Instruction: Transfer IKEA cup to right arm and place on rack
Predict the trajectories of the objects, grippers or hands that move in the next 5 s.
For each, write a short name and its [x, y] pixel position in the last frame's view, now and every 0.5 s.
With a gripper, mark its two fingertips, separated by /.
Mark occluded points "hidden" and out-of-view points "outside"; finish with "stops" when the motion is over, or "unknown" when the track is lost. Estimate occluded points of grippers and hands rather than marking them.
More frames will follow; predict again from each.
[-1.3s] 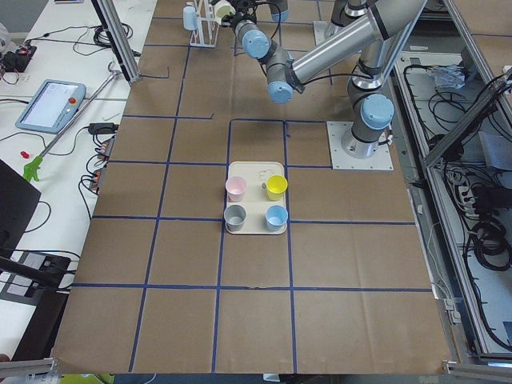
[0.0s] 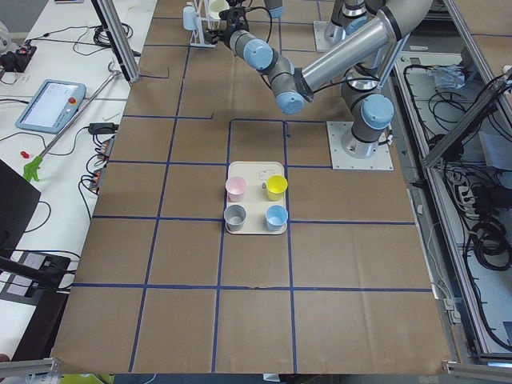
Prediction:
cream plastic cup: [218, 8] hidden hidden hidden hidden hidden hidden hidden hidden hidden [194, 1]
robot's left gripper: [209, 29]/[230, 24] [191, 55]/[207, 42] [192, 76]/[200, 57] [212, 71]/[215, 54] [227, 67]/[229, 51] [232, 74]/[233, 58] [232, 72]/[232, 56] [232, 71]/[232, 55] stops
robot's right gripper: [206, 0]/[211, 14] outside/[204, 1] outside outside outside outside outside outside outside outside outside

